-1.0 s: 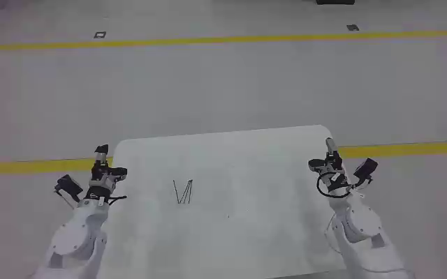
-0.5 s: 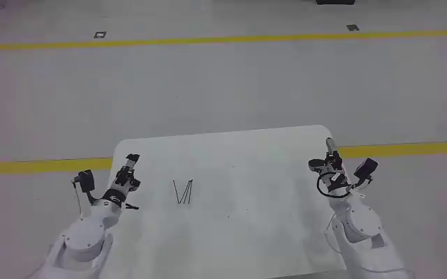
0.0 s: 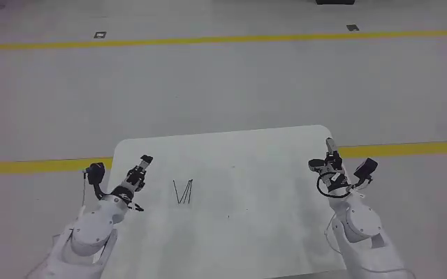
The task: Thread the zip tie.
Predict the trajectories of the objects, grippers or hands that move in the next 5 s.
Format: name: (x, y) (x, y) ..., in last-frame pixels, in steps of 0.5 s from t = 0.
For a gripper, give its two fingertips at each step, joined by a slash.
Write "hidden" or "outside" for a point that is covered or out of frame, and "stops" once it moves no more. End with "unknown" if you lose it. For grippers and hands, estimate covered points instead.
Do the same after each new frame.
clear bag of black zip ties: (183, 193) (183, 193) (183, 193) (183, 193) (183, 193) (183, 193) (185, 196) (196, 201) (199, 199) (210, 199) (218, 199)
robot's left gripper: (137, 180)/(150, 157) (135, 188)/(164, 173) (137, 194)/(174, 190) (149, 193)/(183, 194) (148, 192)/(182, 195) (160, 194)/(176, 195) (171, 197)/(171, 197) (181, 202)/(182, 202) (184, 202)/(184, 202) (196, 200)/(196, 200) (207, 201)/(207, 201)

